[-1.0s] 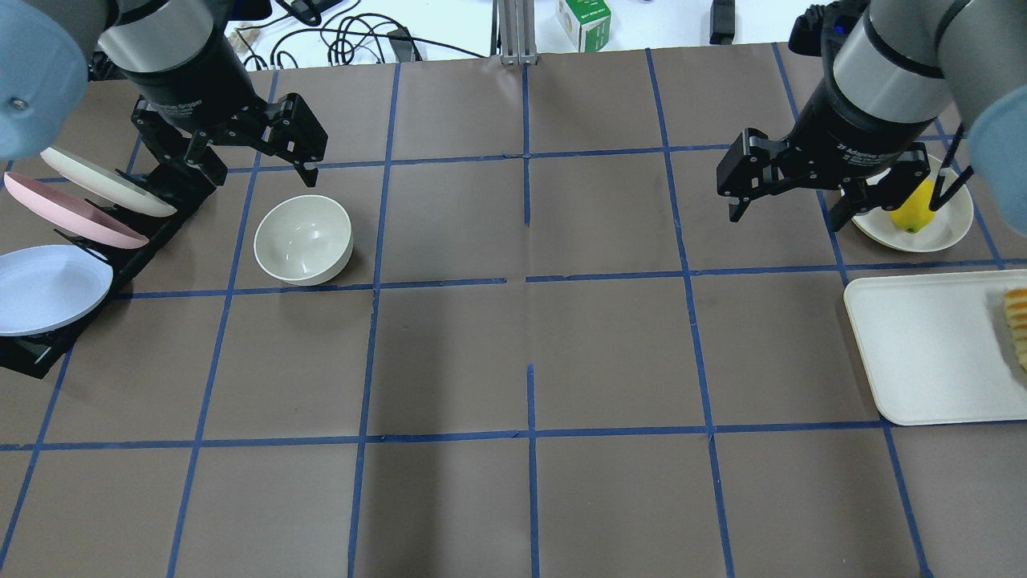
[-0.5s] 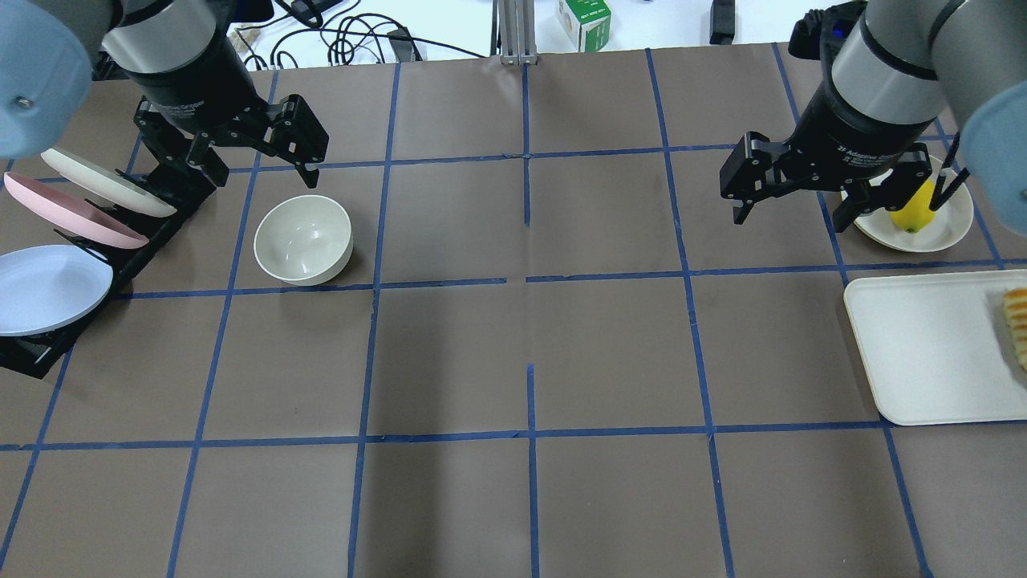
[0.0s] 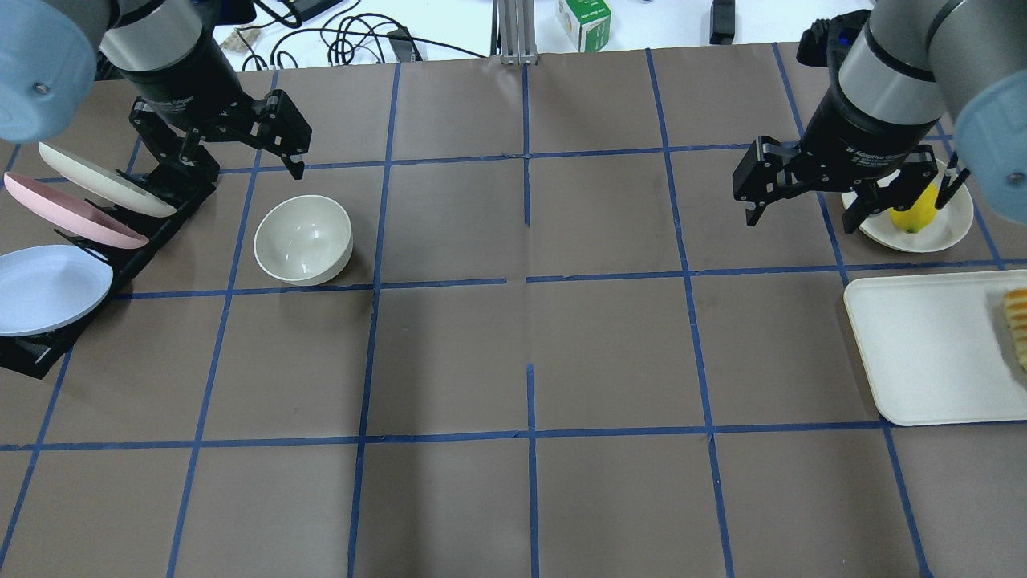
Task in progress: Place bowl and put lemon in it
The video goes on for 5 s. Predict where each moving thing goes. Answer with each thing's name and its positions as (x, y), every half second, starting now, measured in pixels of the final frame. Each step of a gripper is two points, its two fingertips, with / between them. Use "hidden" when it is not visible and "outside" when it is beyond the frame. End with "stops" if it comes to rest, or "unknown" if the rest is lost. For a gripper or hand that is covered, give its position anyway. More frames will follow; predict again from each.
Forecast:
white bowl: (303, 239) (303, 239) (303, 239) (303, 239) (314, 233) (325, 228) (418, 221) (494, 236) (520, 252) stops
yellow lemon: (913, 204) (913, 204) (913, 204) (913, 204) (913, 204) (913, 204) (917, 204) (927, 187) (910, 164) (846, 154) (768, 162)
robot's left gripper: (220, 177)/(298, 174) (223, 200)/(284, 196) (225, 239)/(276, 236) (245, 252)/(291, 249) (274, 253)/(280, 252) (288, 241)/(288, 241) (380, 229)/(380, 229) (472, 250)/(472, 250) (482, 267)/(482, 267) (483, 270)/(485, 269) (422, 242)/(469, 233)
robot's right gripper: (753, 218)/(842, 225) (825, 179)/(907, 182) (884, 170)/(958, 174) (901, 182)/(968, 186) (901, 198)/(963, 204) (897, 200)/(954, 208) (896, 198)/(936, 207) (909, 186)/(949, 194) (898, 154)/(943, 158) (832, 146)/(881, 146) (736, 152)/(787, 151)

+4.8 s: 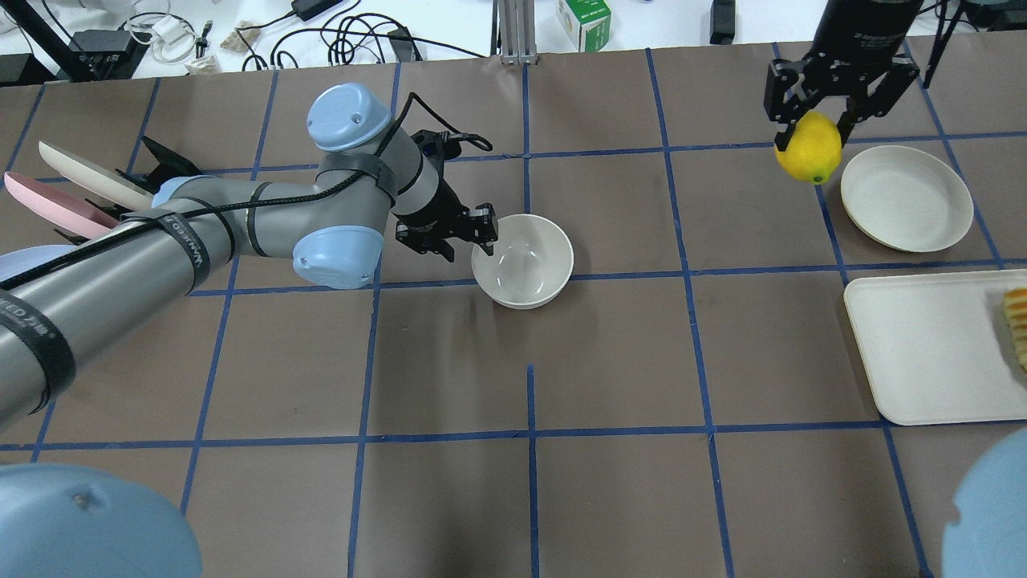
yellow lemon: (809, 148) (709, 182) (610, 217) (531, 252) (524, 266) stops
robot's left gripper: (458, 256)/(486, 251) (347, 224)/(406, 217) (258, 185)/(332, 185) (248, 172)/(326, 174) (249, 171)/(327, 171) (253, 175)/(330, 174) (253, 174)/(330, 173) stops
robot's right gripper: (781, 149)/(831, 147) (665, 165)/(715, 163) (553, 203)/(599, 200) (509, 250)/(550, 247) (506, 267)/(545, 265) (499, 267)/(537, 264) (495, 257)/(553, 252) (565, 208)/(633, 207) (663, 187)/(746, 191) (719, 189)/(808, 195) (725, 194)/(814, 200)

